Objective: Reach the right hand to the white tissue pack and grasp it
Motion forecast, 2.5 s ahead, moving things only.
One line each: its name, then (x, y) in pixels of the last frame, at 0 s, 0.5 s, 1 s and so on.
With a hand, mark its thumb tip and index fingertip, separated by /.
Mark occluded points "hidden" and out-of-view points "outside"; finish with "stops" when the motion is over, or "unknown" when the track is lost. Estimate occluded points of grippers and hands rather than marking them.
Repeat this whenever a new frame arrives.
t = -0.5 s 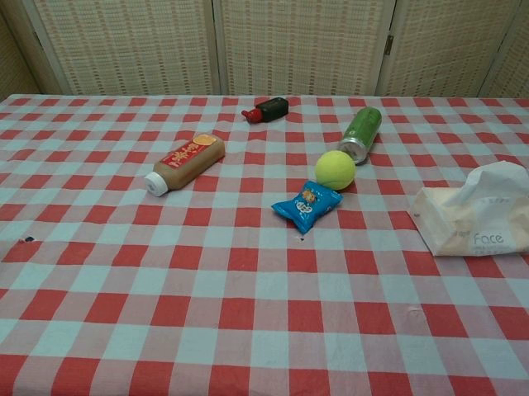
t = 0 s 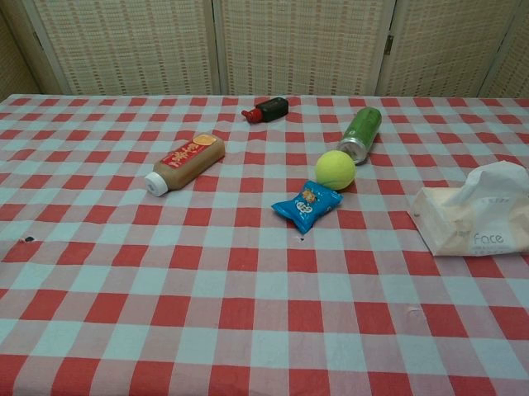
black robot hand: outside (527, 175)/(512, 127) (521, 191)/(501, 146) (510, 195)/(502, 170) (510, 177)/(510, 167) (520, 145)/(523, 138)

